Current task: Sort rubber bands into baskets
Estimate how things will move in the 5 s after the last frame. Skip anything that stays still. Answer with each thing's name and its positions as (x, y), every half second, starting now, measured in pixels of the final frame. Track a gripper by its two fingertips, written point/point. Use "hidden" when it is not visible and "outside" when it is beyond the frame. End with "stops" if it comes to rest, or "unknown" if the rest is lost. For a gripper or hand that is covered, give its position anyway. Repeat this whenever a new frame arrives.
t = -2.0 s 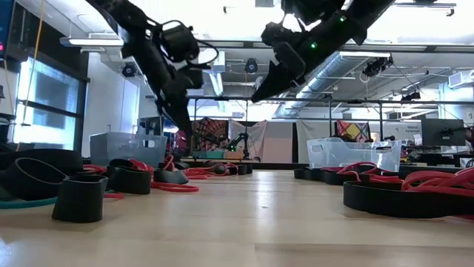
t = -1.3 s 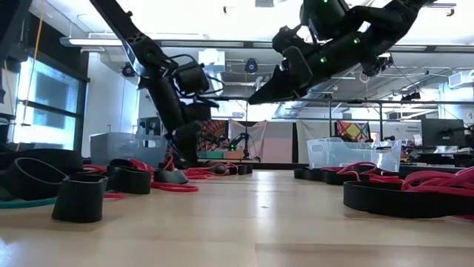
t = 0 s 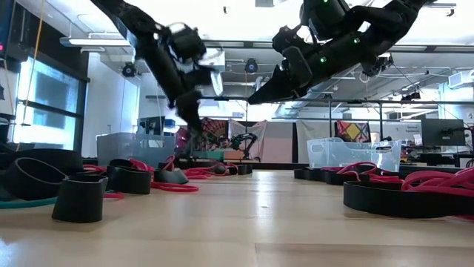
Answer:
thin teal rubber band: (191, 151) (181, 103) (149, 119) (138, 152) (139, 154) (141, 156) stops
robot's left gripper: (202, 129)/(202, 129) (188, 80)/(188, 80) (149, 97)/(149, 97) (133, 121)/(134, 121) (140, 113)/(142, 115) (149, 81)/(148, 78) (102, 68)/(78, 58) outside outside (69, 158)/(69, 158) (17, 130)/(8, 129)

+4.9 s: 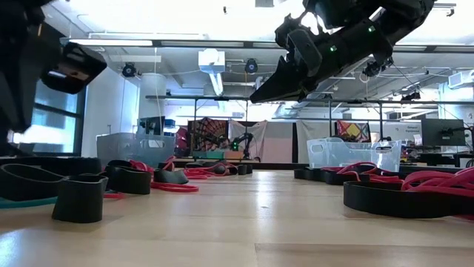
thin teal rubber band: (27, 202) (27, 202) (27, 200) (27, 200) (27, 199) (27, 199) (34, 187) (72, 133) (109, 78) (133, 41) (131, 80)
robot's left gripper: (21, 129)/(12, 128) (10, 182)/(10, 182) (84, 176)/(84, 176) outside outside (10, 190)/outside (5, 206)/outside (17, 137)/(16, 137) (88, 9)/(87, 9) (142, 27)/(142, 27) (137, 68)/(137, 68)

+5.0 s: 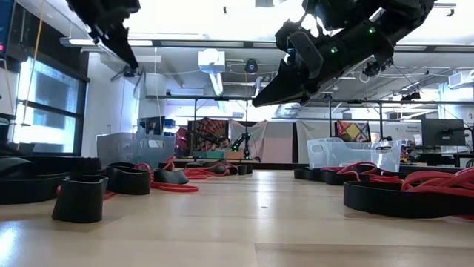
thin teal rubber band: (131, 80) (124, 111) (127, 136) (130, 153) (132, 157) stops
robot's left gripper: (137, 68)/(137, 68) (131, 99)/(131, 99) (138, 127)/(138, 127) (130, 148)/(131, 148) (146, 129)/(149, 131) (172, 97)/(176, 96) (188, 88)/(190, 86) (188, 81)/(188, 79) (179, 93)/(179, 92) stops

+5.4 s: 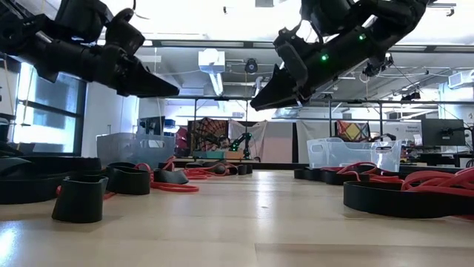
thin red rubber band: (207, 171) (207, 171) (207, 171) (207, 171) (207, 171) (207, 171) (207, 171) (207, 171) (206, 169) (204, 152) (210, 123)
robot's right gripper: (251, 105)/(255, 108) (249, 99)/(253, 101) (234, 92)/(239, 96) (220, 108)/(225, 112) (218, 132)/(223, 134) (220, 155)/(224, 155) (218, 166)/(221, 164) (220, 169)/(224, 168) (220, 166)/(220, 166) (216, 132)/(216, 132) (219, 73)/(219, 73)

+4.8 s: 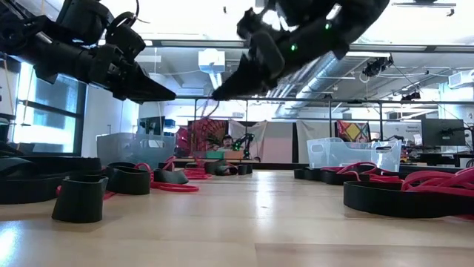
thin red rubber band: (203, 132) (221, 111) (286, 104) (342, 116) (356, 142) (355, 154) (354, 159) stops
thin red rubber band: (335, 171) (335, 171) (335, 171) (335, 171) (335, 171) (335, 171) (335, 171) (336, 170) (336, 170) (336, 170) (323, 156)
robot's right gripper: (214, 94)/(214, 94) (240, 72)/(240, 72) (302, 74)/(302, 74) (342, 91)/(342, 91) (358, 128)/(358, 128) (356, 145)/(360, 143) (321, 120)/(330, 119) (316, 123)/(324, 125) (341, 165)/(348, 163) (333, 172)/(336, 171) (316, 153)/(317, 153)

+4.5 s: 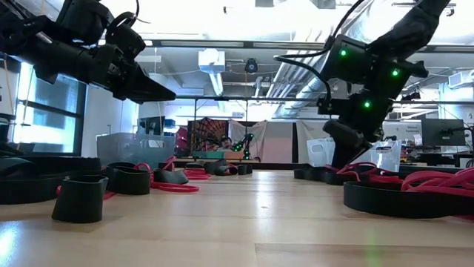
thin red rubber band: (336, 170) (323, 156) (312, 140) (316, 115) (349, 99) (345, 133) (340, 153) (341, 158) stops
robot's right gripper: (333, 172)/(336, 171) (316, 153)/(317, 153) (296, 111)/(296, 111) (311, 78)/(311, 78) (343, 69)/(343, 69) (358, 116)/(358, 116) (336, 135)/(336, 135) (346, 140)/(353, 137) (338, 131)/(339, 131) (351, 149)/(354, 149) (360, 170)/(362, 169)

